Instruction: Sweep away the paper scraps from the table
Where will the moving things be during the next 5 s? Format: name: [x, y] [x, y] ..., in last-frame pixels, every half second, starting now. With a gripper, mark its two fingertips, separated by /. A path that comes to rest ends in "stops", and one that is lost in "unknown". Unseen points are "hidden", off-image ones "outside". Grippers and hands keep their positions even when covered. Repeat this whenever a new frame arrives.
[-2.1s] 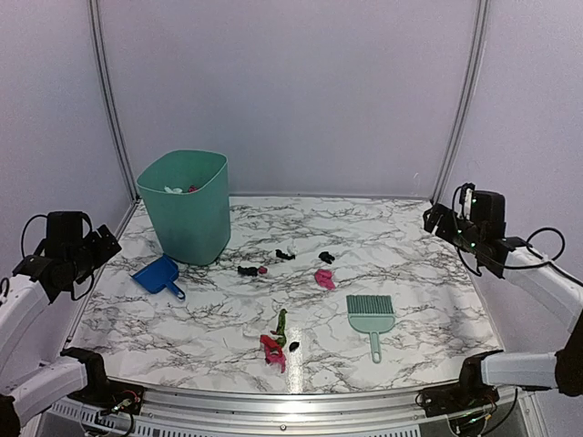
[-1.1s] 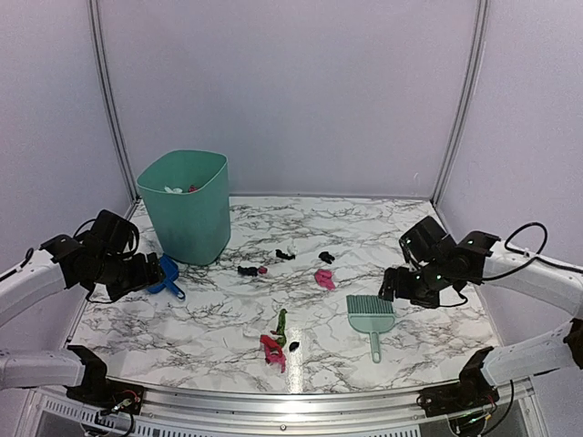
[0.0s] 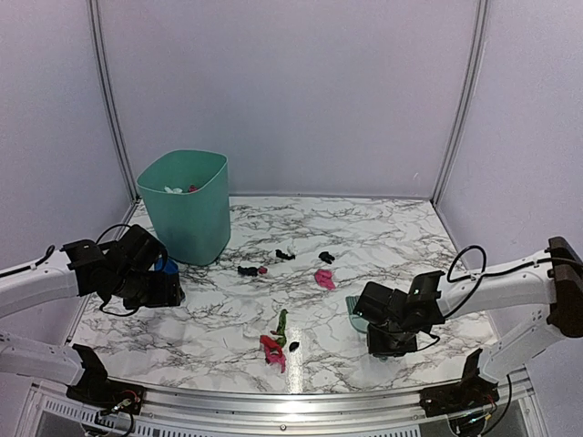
green hand brush: [372, 320] [355, 304] [326, 251] [313, 230] [313, 201] [318, 143] [319, 136] [320, 133] [323, 134] [329, 139] [350, 174]
robot's left gripper: [151, 298]/[182, 295] [170, 282]/[203, 279] [243, 248]/[267, 236] [296, 244]/[307, 234] [309, 218]/[310, 217] [311, 156]/[311, 154] [314, 149]/[315, 148] [314, 146]/[314, 145] [316, 147]/[316, 146] [319, 154]/[320, 151] [246, 228]/[264, 210]
robot's right gripper: [375, 351]/[382, 351] [372, 346]/[375, 346] [343, 294]/[345, 294] [329, 275]/[331, 274] [320, 256]/[344, 253] [358, 160]/[366, 180] [338, 139]/[342, 158] [340, 139]/[341, 148] [342, 138]/[343, 146] [348, 142]/[348, 144] [366, 170]/[366, 171]

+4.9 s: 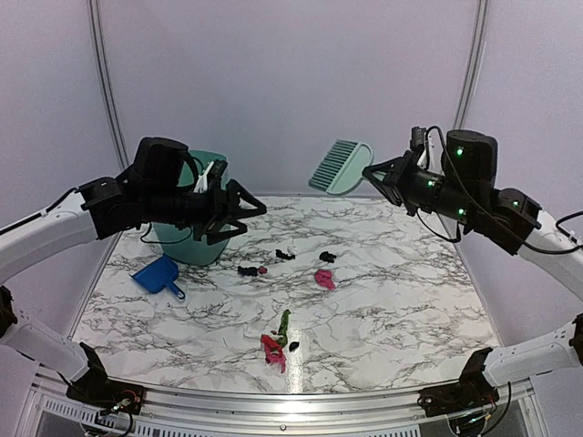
green hand brush: [348, 170] [364, 206] [367, 215] [363, 215] [357, 214] [353, 215] [357, 211] [357, 216] [355, 229] stops
blue dustpan: [159, 277] [159, 277] [159, 277] [158, 277] [158, 277] hidden [177, 301] [184, 306] stops
green waste bin: [187, 207] [187, 207] [187, 207] [187, 207] [190, 205] [199, 202] stops
robot's left gripper: [246, 228]/[264, 210] [152, 283]/[178, 275] [163, 298]/[185, 292] [173, 299]/[189, 292] [171, 295]/[179, 291] [154, 305]/[160, 302] [162, 309]/[170, 307] [151, 314]/[170, 312] [153, 321]/[178, 320] [169, 323]/[191, 322] [180, 325]/[188, 325]
robot's right gripper: [366, 170]/[366, 171] [375, 209]/[376, 209] [378, 212]/[379, 212] [375, 209]/[376, 209] [364, 207]/[365, 208] [362, 210]/[364, 210] [366, 203]/[367, 203] [364, 212]/[366, 211] [362, 226]/[363, 226] stops

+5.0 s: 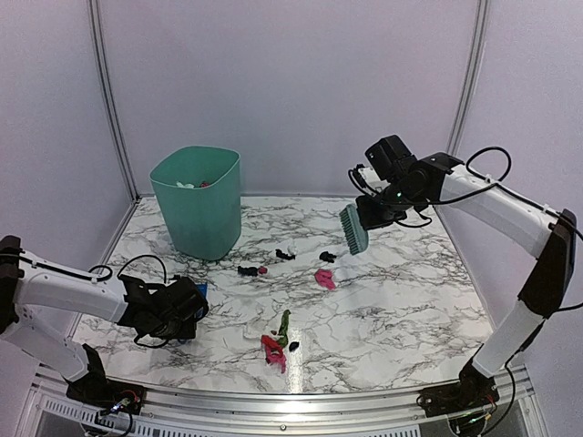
green hand brush: [356, 227] [359, 226] [357, 234] [340, 257] [331, 281] [324, 301] [305, 311] [296, 317] [291, 320] [290, 318] [289, 309]
blue dustpan: [185, 304] [196, 296] [202, 298] [210, 328] [217, 363] [232, 373] [236, 370] [244, 367] [253, 366] [261, 361] [261, 361]
red and pink paper scrap: [273, 352] [273, 352] [273, 352] [273, 352] [273, 352] [273, 352] [273, 352] [276, 360] [285, 363] [290, 360] [290, 359]
green paper scrap: [282, 328] [282, 328] [282, 328] [282, 328] [282, 328] [282, 328] [281, 330] [276, 335] [277, 341] stops
white paper scrap: [252, 333] [252, 333] [252, 333] [252, 333] [252, 333] [252, 333] [252, 333] [256, 338] [263, 346] [265, 355] [264, 356]
robot's left gripper: [179, 325]/[189, 325] [185, 317]/[189, 317] [188, 318]/[192, 319] [181, 348]/[185, 351] [181, 376]/[184, 380] [197, 382]/[200, 387] [201, 379]/[205, 383] [208, 377]/[211, 381] [219, 375]/[222, 379] [229, 369]/[232, 373] [231, 369]/[234, 373]
robot's right gripper: [362, 222]/[364, 221] [365, 218]/[366, 218] [369, 228]/[370, 228] [349, 251]/[350, 250] [338, 275]/[339, 275] [329, 292]/[330, 291] [309, 300]/[310, 300] [300, 306]/[301, 305] [295, 307]/[296, 307] [295, 310]/[296, 309] [293, 298]/[294, 298]

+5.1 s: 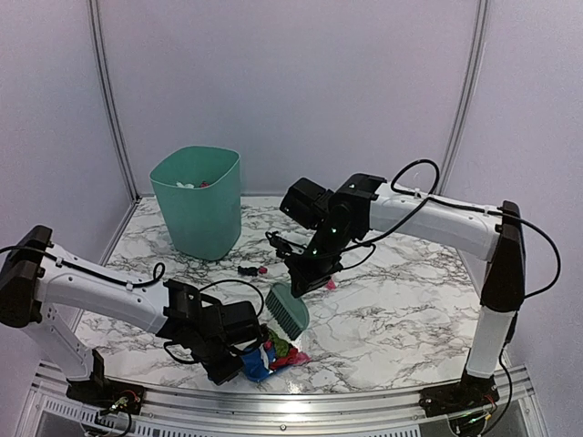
green hand brush: [289, 308] [316, 309] [314, 322] [297, 326] [292, 324] [291, 321] [289, 306] [285, 281] [282, 250] [281, 224] [286, 199]
blue dustpan: [261, 361] [261, 361] [262, 360] [265, 359] [266, 356] [267, 351] [265, 339] [270, 318] [265, 284] [259, 259] [255, 248]
red and pink paper scrap: [290, 359] [291, 358] [291, 359] [290, 361] [287, 359] [283, 356] [282, 343] [283, 321] [272, 287] [263, 266] [263, 256]
green paper scrap: [278, 344] [288, 336] [286, 337] [281, 340] [275, 341] [269, 341] [268, 329] [271, 308] [258, 272] [251, 247] [250, 235]
white paper scrap: [264, 356] [266, 357] [267, 357] [267, 358] [263, 357] [258, 355] [259, 341] [261, 320] [251, 285] [242, 259] [241, 248]
robot's left gripper: [229, 370]/[232, 374] [229, 370]/[232, 374] [229, 371]/[232, 375] [234, 370]/[237, 374] [236, 369]/[238, 373] [237, 360]/[240, 364] [236, 348]/[239, 352] [241, 327]/[244, 331] [236, 296]/[239, 300] [229, 275]/[233, 279] [227, 272]/[231, 275]
robot's right gripper: [294, 295]/[295, 295] [325, 297]/[326, 296] [318, 313]/[319, 312] [297, 314]/[299, 313] [291, 310]/[293, 310] [294, 307]/[295, 307] [294, 292]/[295, 291] [292, 269]/[294, 269] [293, 235]/[295, 235] [293, 208]/[294, 208] [299, 189]/[300, 190]

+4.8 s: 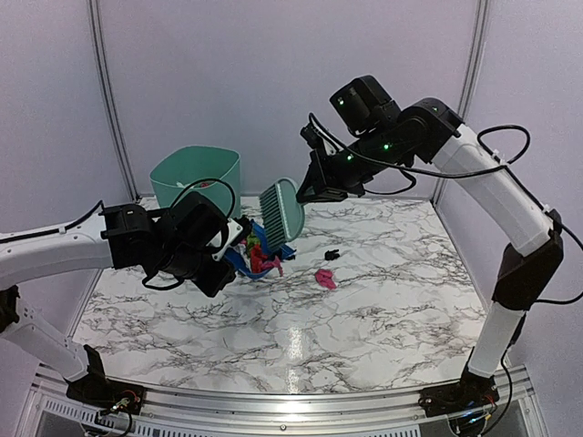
green hand brush: [285, 211] [288, 184] [328, 175] [354, 169] [350, 175] [345, 184] [356, 186] [358, 186] [337, 188] [292, 197] [267, 233]
blue dustpan: [256, 252] [254, 242] [247, 199] [240, 159] [227, 138] [217, 127] [210, 123] [209, 110] [197, 104] [190, 138] [189, 197]
red and pink paper scrap: [263, 261] [262, 250] [253, 202] [243, 159] [229, 133] [214, 121] [202, 125] hidden hidden hidden hidden
green paper scrap: [251, 240] [249, 229] [235, 186] [222, 147] [211, 136] hidden hidden hidden hidden hidden hidden
white paper scrap: [241, 252] [240, 242] [229, 200] [220, 162] hidden hidden [196, 167] hidden hidden hidden hidden
robot's left gripper: [228, 273]/[231, 276] [228, 264]/[232, 267] [230, 233]/[235, 235] [222, 184]/[226, 184] [216, 159]/[220, 157] [214, 147]/[216, 143] [213, 140]/[214, 135] [213, 121]/[212, 115] [202, 117]/[202, 112] [181, 164]/[184, 161] [171, 232]/[175, 232]
robot's right gripper: [299, 198]/[300, 198] [303, 173]/[305, 173] [373, 147]/[374, 148] [366, 165]/[367, 166] [361, 172]/[362, 173] [357, 180]/[358, 181] [369, 183]/[370, 183] [373, 185]/[374, 185] [358, 184]/[359, 184] [301, 190]/[302, 191] [274, 228]/[275, 229]

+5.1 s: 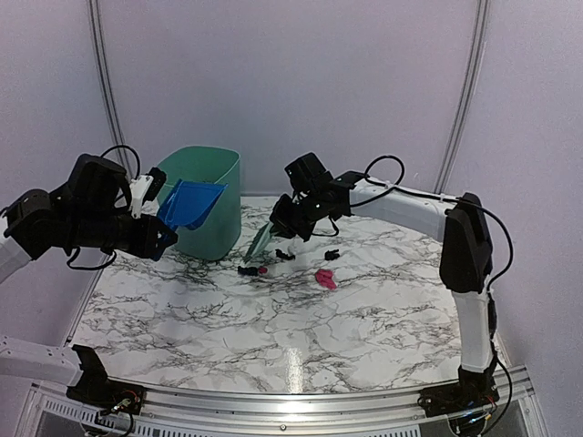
green hand brush: [263, 239] [258, 255] [270, 250] [278, 218] [296, 186] [302, 226] [291, 248] [278, 260] [273, 278] [268, 287] [265, 291]
blue dustpan: [189, 207] [190, 228] [191, 239] [194, 248] [201, 262] [215, 297] [226, 315] [237, 321] [243, 318] stops
dark navy paper scrap: [247, 270] [245, 273] [258, 283] [264, 287] [264, 287] [264, 287] [264, 287] [264, 287] [263, 304] [259, 313] [250, 324]
small pink paper scrap: [262, 269] [262, 269] [269, 272] [271, 273] [271, 273] [271, 273] [271, 274] [269, 279] [272, 301] [271, 310] [263, 320]
long black paper scrap: [285, 255] [285, 255] [285, 255] [285, 255] [285, 255] [285, 255] [282, 257] [264, 270] [256, 295] [252, 305] [251, 318]
small white paper scrap: [291, 249] [291, 249] [291, 249] [291, 249] [291, 249] [291, 250] [286, 254] [270, 269] [262, 291] [258, 300] [246, 312]
robot's left gripper: [170, 237]/[175, 238] [170, 258]/[175, 259] [171, 267]/[175, 269] [171, 272]/[175, 274] [181, 288]/[185, 290] [189, 317]/[194, 320] [201, 330]/[205, 333] [213, 335]/[217, 338] [218, 331]/[222, 334] [224, 331]/[228, 334] [224, 332]/[227, 334]
robot's right gripper: [272, 231]/[273, 232] [270, 245]/[271, 245] [288, 247]/[289, 248] [282, 211]/[283, 211] [303, 174]/[305, 174] [303, 220]/[303, 220] [293, 244]/[294, 243] [281, 259]/[281, 258] [280, 277]/[280, 276] [276, 285]/[276, 284] [274, 286]/[275, 286]

